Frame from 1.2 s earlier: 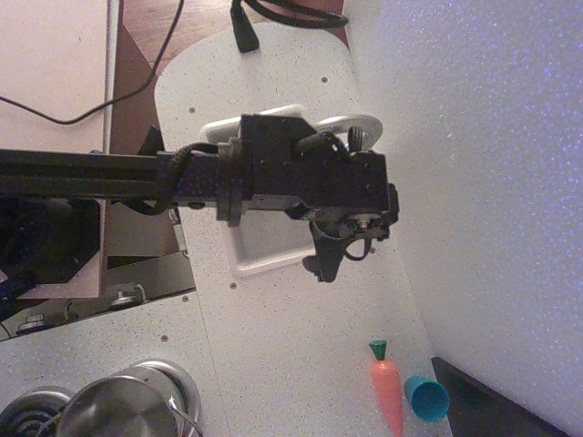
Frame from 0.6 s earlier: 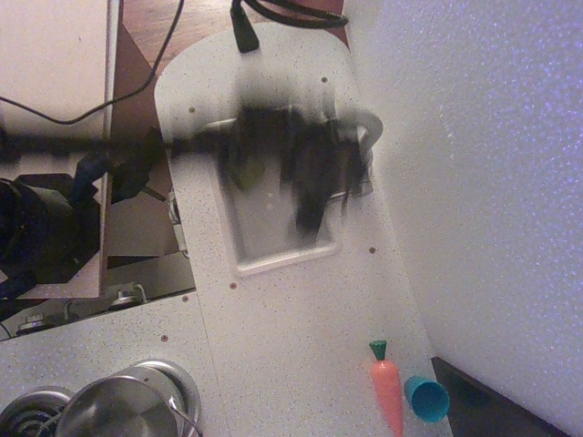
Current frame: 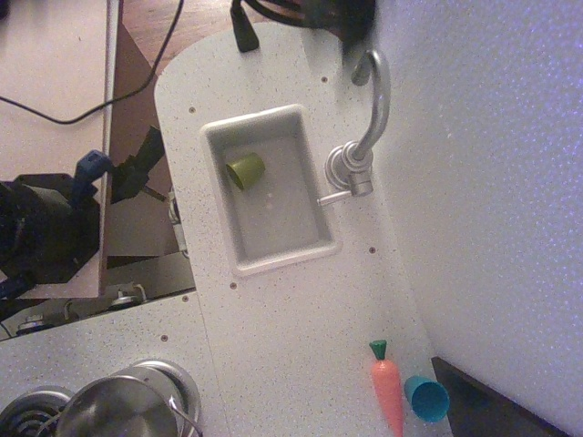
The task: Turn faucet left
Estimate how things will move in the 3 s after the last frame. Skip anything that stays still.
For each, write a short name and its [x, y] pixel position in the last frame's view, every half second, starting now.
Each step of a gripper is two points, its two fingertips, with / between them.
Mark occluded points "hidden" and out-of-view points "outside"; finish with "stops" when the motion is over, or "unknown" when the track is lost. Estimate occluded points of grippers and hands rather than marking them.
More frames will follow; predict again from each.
black robot gripper: [347, 52]/[317, 24] [335, 38]/[310, 11] [336, 81]/[313, 44] [337, 99]/[315, 59] stops

